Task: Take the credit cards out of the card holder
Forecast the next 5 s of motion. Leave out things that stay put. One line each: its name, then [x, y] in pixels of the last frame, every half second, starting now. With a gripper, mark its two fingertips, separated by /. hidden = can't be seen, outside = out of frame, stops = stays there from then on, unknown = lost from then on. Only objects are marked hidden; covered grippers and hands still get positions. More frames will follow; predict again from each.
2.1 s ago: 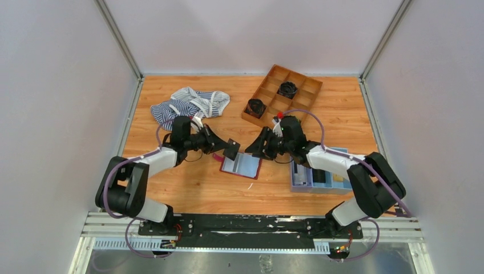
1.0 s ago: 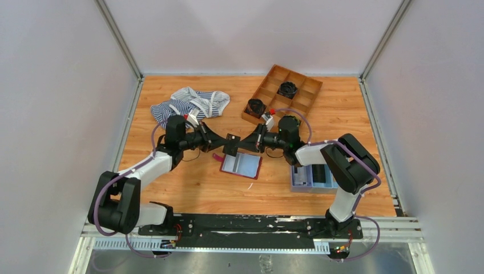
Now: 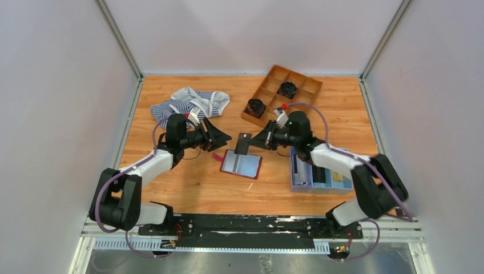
black credit card: [243, 144] [321, 143] [324, 162] [322, 165] [319, 168] stops
robot's left gripper: [228, 143]/[231, 138] [232, 143]/[237, 139] [236, 145]/[241, 140] [236, 147]/[242, 142] [236, 148]/[241, 143] [222, 154]/[230, 149] [223, 160]/[231, 156] stops
robot's right gripper: [248, 143]/[248, 143] [324, 141]/[324, 141] [329, 158]/[329, 158] [318, 161]/[322, 163] [290, 142]/[298, 143] [242, 164]/[250, 164] [251, 166]/[258, 167] [252, 165]/[254, 166] [250, 165]/[250, 165] [249, 161]/[251, 161] [250, 153]/[255, 153]

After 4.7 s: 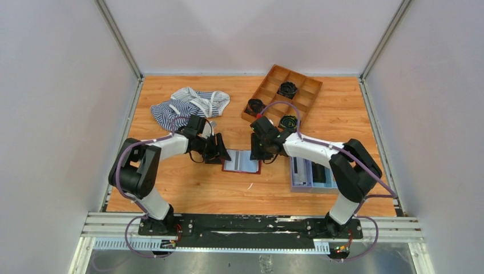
white credit card: [233, 160] [233, 160] [233, 160] [233, 160] [233, 160] [233, 160] [233, 160] [234, 160] [242, 161] [247, 161] [247, 161]
robot's left gripper: [223, 162]/[231, 159] [225, 161]/[233, 158] [229, 161]/[236, 159] [232, 161]/[239, 159] [229, 156]/[237, 154] [228, 157]/[236, 155] [227, 160]/[235, 157] [233, 158]/[241, 156] [239, 157]/[246, 155] [251, 156]/[257, 154] [241, 161]/[248, 158]
robot's right gripper: [250, 158]/[256, 158] [246, 156]/[249, 156] [246, 161]/[250, 161] [246, 161]/[249, 161] [248, 162]/[251, 162] [248, 163]/[251, 163] [248, 163]/[251, 163] [248, 163]/[251, 163] [255, 163]/[259, 163] [266, 157]/[270, 159] [253, 157]/[255, 158]

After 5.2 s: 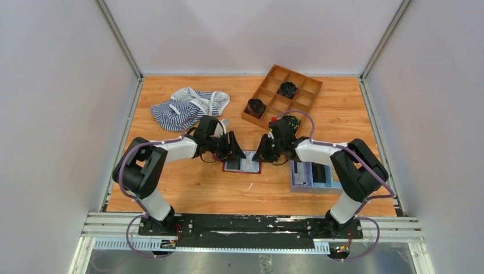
white credit card: [247, 160] [247, 160] [246, 160] [241, 159] [234, 155] [233, 148] [237, 141] [238, 140] [269, 151] [301, 162] [301, 168]
robot's left gripper: [240, 160]/[246, 157] [239, 162]/[245, 159] [242, 161]/[243, 161] [240, 159]/[240, 159] [229, 158]/[229, 158] [231, 147]/[231, 147] [234, 142]/[234, 142] [232, 143]/[232, 143] [223, 145]/[228, 144] [225, 150]/[231, 149] [226, 151]/[232, 150]
robot's right gripper: [252, 159]/[255, 159] [250, 159]/[253, 159] [250, 158]/[252, 159] [249, 158]/[251, 159] [249, 158]/[251, 159] [241, 148]/[248, 151] [237, 145]/[240, 147] [241, 145]/[241, 145] [281, 140]/[281, 140] [305, 165]/[305, 165] [297, 166]/[305, 168]

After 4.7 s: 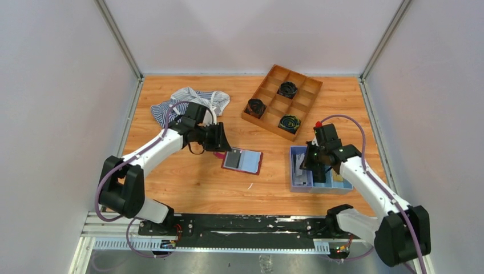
robot's left gripper: [226, 151]/[232, 150] [226, 150]/[233, 149] [225, 150]/[235, 149] [226, 154]/[233, 153] [227, 156]/[232, 155] [231, 156]/[231, 156] stops
robot's right gripper: [301, 167]/[301, 167] [300, 161]/[308, 163] [265, 154]/[272, 154] [245, 153]/[250, 154] [237, 154]/[242, 156] [239, 158]/[242, 159] [242, 160]/[242, 160] stops

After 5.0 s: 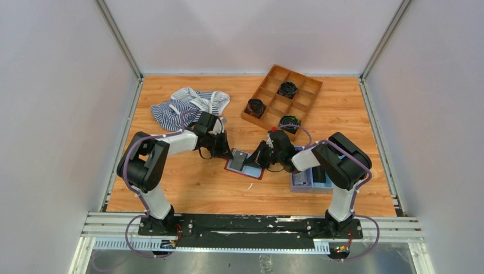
dark grey credit card: [238, 160] [239, 161] [239, 161] [239, 162] [238, 162] [240, 163] [241, 165] [236, 170] stops
robot's left gripper: [233, 157]/[233, 157] [234, 158]/[234, 158] [233, 158]/[233, 158] [233, 160]/[233, 160] [233, 161]/[233, 161] [233, 161]/[233, 161] [234, 162]/[234, 162] [229, 170]/[229, 170] [228, 162]/[229, 162] [227, 167]/[231, 165] [228, 166]/[232, 165]

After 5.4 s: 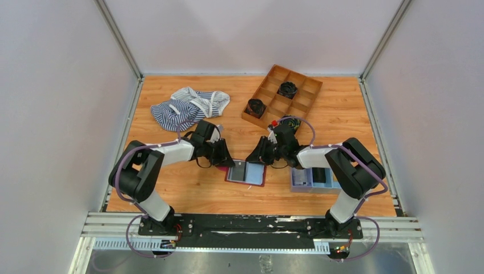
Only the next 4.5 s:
robot's left gripper: [233, 165]/[235, 164] [235, 166]/[235, 166] [236, 166]/[236, 166] [235, 165]/[235, 165] [235, 166]/[235, 166] [232, 166]/[232, 166] [222, 166]/[222, 166] [236, 164]/[236, 164] stops
robot's right gripper: [246, 160]/[248, 161] [247, 166]/[249, 168] [246, 168]/[247, 168] [248, 169]/[248, 169] [251, 173]/[251, 173] [250, 169]/[250, 169] [249, 170]/[249, 170] [249, 170]/[249, 170] [249, 170]/[249, 170] [254, 172]/[254, 172]

